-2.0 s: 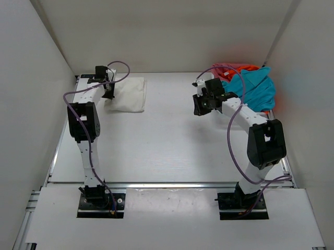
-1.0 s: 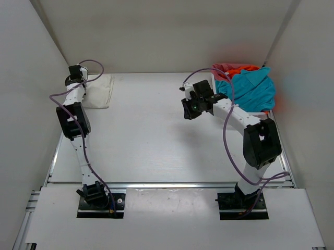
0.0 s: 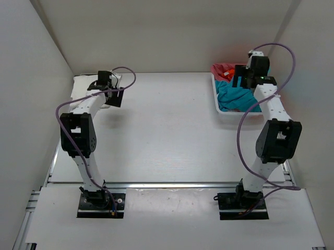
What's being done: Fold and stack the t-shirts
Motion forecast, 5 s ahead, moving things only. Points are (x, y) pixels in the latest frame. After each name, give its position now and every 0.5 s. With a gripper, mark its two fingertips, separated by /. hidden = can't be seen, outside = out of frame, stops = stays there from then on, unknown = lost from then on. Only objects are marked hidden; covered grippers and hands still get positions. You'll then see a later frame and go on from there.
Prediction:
teal t-shirt: (247, 91) (246, 91) (245, 91) (225, 74) (220, 67) (238, 77) (246, 89) (240, 97) (240, 97) (240, 96) (242, 95)
orange t-shirt: (246, 86) (246, 86) (246, 86) (235, 88) (233, 90) (243, 93) (249, 95) hidden (248, 90) (248, 90) hidden
robot's left gripper: (107, 102)/(118, 105) (116, 114)/(127, 118) (115, 113)/(126, 117) (111, 109)/(123, 113) (109, 111)/(121, 114) (110, 112)/(122, 115) (110, 112)/(122, 115) (110, 114)/(121, 118) (109, 116)/(121, 119) stops
robot's right gripper: (235, 83)/(252, 84) (239, 91)/(254, 92) (244, 87)/(244, 87) (245, 46)/(245, 46) (208, 40)/(208, 40) (270, 42)/(270, 42) (255, 72)/(264, 73) (226, 88)/(237, 86) (232, 96)/(236, 96) (236, 80)/(236, 80) (272, 55)/(272, 55)

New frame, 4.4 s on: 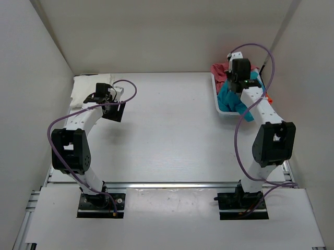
teal t-shirt: (240, 96) (242, 95) (243, 94) (250, 90) (251, 90) (251, 90) (244, 83) (210, 53) (184, 77) (159, 109) (154, 116)
orange t-shirt: (248, 90) hidden hidden hidden hidden hidden (246, 96) (243, 94) stops
robot's left gripper: (109, 117)/(120, 120) (109, 117)/(121, 120) (109, 118)/(121, 121) (109, 118)/(121, 121) (109, 118)/(121, 121) (109, 121)/(121, 124) (109, 121)/(121, 124) (107, 119)/(118, 122) (97, 118)/(109, 120) (98, 120)/(110, 122) (121, 145)/(131, 150)
robot's right gripper: (235, 84)/(235, 84) (271, 53)/(271, 53) (260, 68)/(265, 68) (232, 82)/(243, 77) (228, 101)/(238, 95) (234, 106)/(238, 103) (244, 65)/(244, 65) outside (188, 33)/(190, 33) (196, 89)/(201, 89) (173, 111)/(179, 107)

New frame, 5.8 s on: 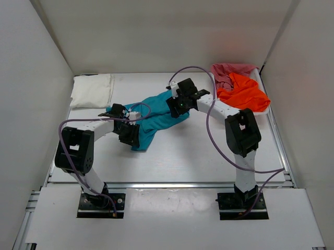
teal t-shirt: (154, 116) (155, 121) (157, 126) (158, 131) (159, 133) (158, 133) (157, 133) (156, 133) (150, 95) (149, 96) (153, 125)
robot's left gripper: (134, 145)/(139, 146) (131, 144)/(131, 144) (121, 142)/(121, 142) (111, 146)/(111, 146) (111, 149)/(111, 149) (112, 150)/(112, 150) (112, 151)/(112, 151) (113, 150)/(113, 150) (102, 96)/(102, 96) (90, 82)/(90, 82) (98, 155)/(98, 155)
robot's right gripper: (172, 116)/(179, 111) (167, 118)/(173, 113) (173, 121)/(173, 121) (198, 126)/(201, 123) (192, 134)/(197, 127) (180, 160)/(181, 151) (187, 171)/(187, 161) (183, 158)/(183, 158) (189, 65)/(189, 65) (200, 60)/(200, 60) (196, 157)/(196, 157)

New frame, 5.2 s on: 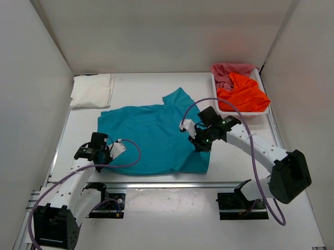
teal t-shirt: (154, 136) (158, 75) (144, 69) (150, 120) (153, 133) (155, 131) (156, 129) (156, 128) stops
robot's left gripper: (99, 165)/(99, 165) (101, 49)/(101, 49) (95, 80)/(95, 80) (100, 145)/(100, 145) (97, 164)/(97, 164) (100, 150)/(100, 150) (99, 145)/(99, 145) (99, 143)/(99, 143) (98, 143)/(98, 143) (91, 137)/(96, 141) (87, 142)/(96, 146)
robot's right gripper: (196, 150)/(196, 150) (219, 27)/(219, 27) (216, 64)/(216, 64) (200, 154)/(200, 154) (200, 153)/(200, 153) (200, 135)/(200, 135) (200, 129)/(200, 129) (197, 126)/(197, 126) (193, 119)/(193, 119) (197, 111)/(199, 107) (199, 143)/(201, 138)

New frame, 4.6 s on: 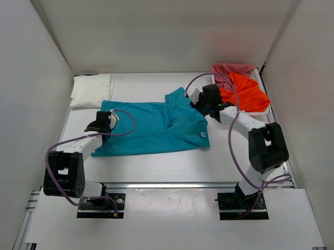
teal t-shirt: (153, 127) (153, 127) (153, 127) (153, 127) (153, 127) (153, 127) (153, 129) (154, 135) stops
robot's left gripper: (90, 135)/(96, 139) (87, 146)/(96, 150) (88, 150)/(97, 155) (87, 150)/(95, 154) (86, 150)/(94, 154) (86, 150)/(94, 154) (86, 151)/(94, 155) (85, 152)/(93, 156) (83, 148)/(92, 153) (85, 150)/(93, 155) (85, 148)/(94, 152)
robot's right gripper: (200, 109)/(202, 106) (199, 149)/(202, 144) (206, 151)/(208, 147) (206, 150)/(206, 150) (208, 162)/(211, 159) (203, 149)/(208, 144) (206, 149)/(206, 149) (211, 167)/(213, 165) (206, 141)/(206, 141) (203, 156)/(203, 156) (210, 136)/(210, 136)

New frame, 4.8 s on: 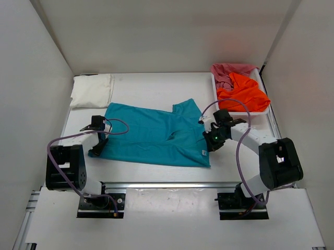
teal t-shirt: (153, 136) (153, 136) (153, 136) (151, 138) (150, 142) (153, 146) stops
robot's left gripper: (84, 150)/(92, 155) (84, 137)/(93, 141) (84, 150)/(93, 154) (88, 152)/(89, 152) (86, 162)/(86, 162) (76, 155)/(90, 165) (86, 116)/(102, 120) (86, 123)/(102, 128) (93, 125)/(108, 131) (99, 117)/(114, 119) (101, 122)/(115, 123)
robot's right gripper: (208, 150)/(208, 150) (206, 135)/(206, 135) (190, 146)/(190, 146) (200, 166)/(200, 166) (202, 172)/(202, 172) (209, 157)/(213, 149) (191, 88)/(199, 83) (182, 92)/(191, 87) (197, 128)/(206, 119) (189, 105)/(196, 101) (190, 107)/(197, 105)

